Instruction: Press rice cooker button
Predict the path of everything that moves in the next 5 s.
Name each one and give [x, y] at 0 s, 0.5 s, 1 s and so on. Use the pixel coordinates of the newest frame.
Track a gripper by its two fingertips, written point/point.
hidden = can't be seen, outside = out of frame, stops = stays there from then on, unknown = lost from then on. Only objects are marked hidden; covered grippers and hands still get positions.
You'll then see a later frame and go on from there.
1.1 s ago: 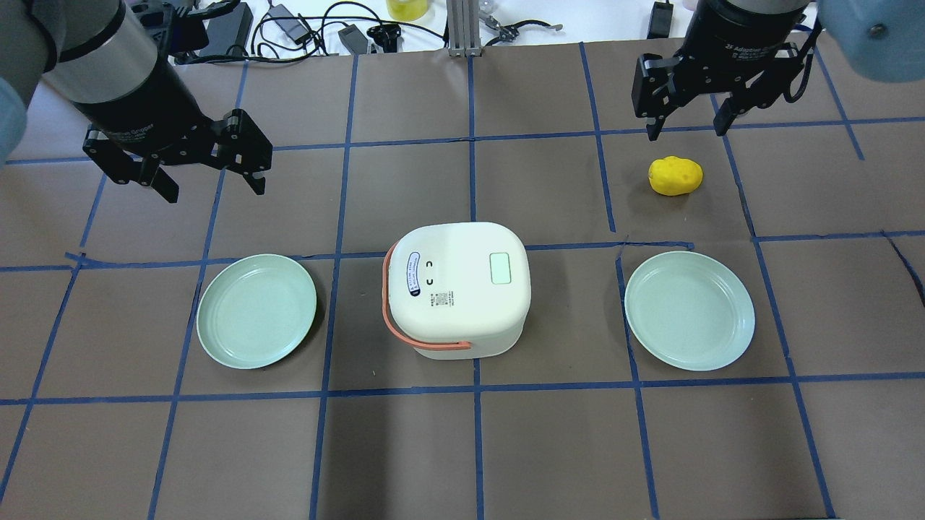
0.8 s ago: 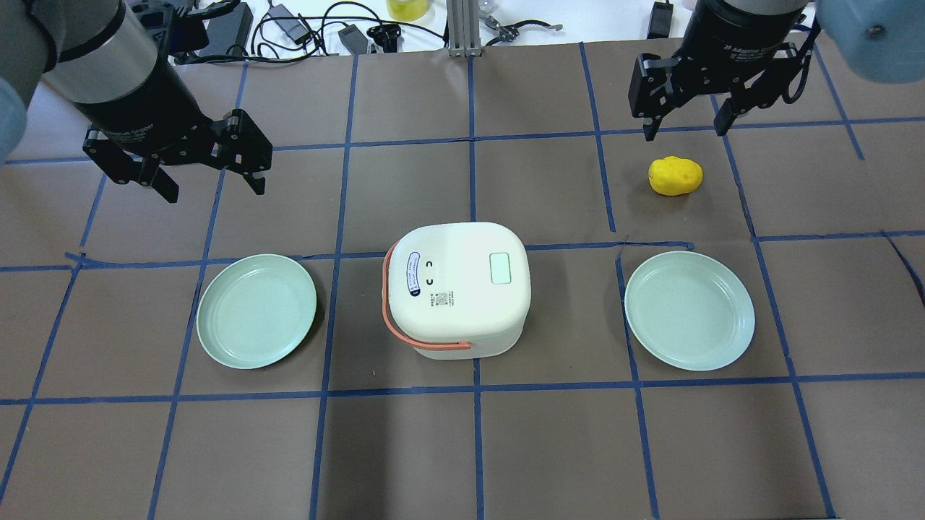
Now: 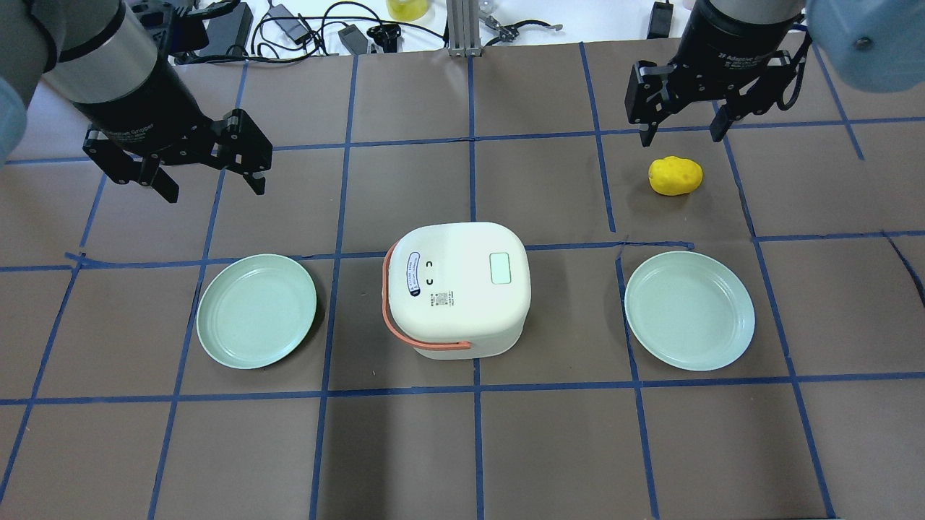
robot's right gripper: [647, 139]/[712, 135] [645, 140]/[710, 136] [614, 165]/[658, 164] [564, 217]/[575, 216] [527, 234]/[534, 234] [508, 253]/[515, 253] [505, 258]/[512, 258] [502, 259]/[509, 259] stops

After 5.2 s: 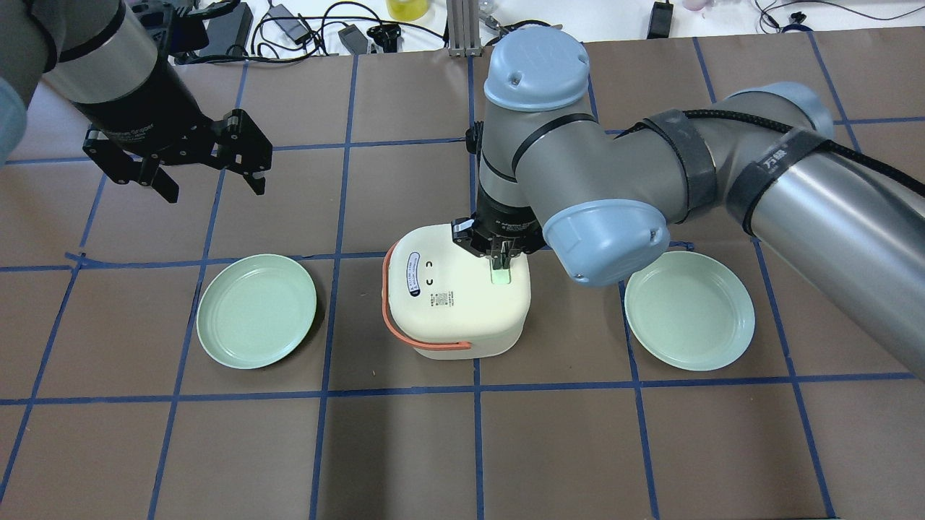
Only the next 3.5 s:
white rice cooker lid: [460, 280] [460, 280] [458, 278] [437, 270] [411, 261] [386, 253] stops
robot's right gripper: [498, 262]/[506, 262] [501, 263]/[506, 263] [499, 257]/[507, 256] [504, 219]/[549, 217] [562, 159]/[624, 160] [624, 116]/[692, 115] [641, 102]/[719, 102] [641, 102]/[718, 103]

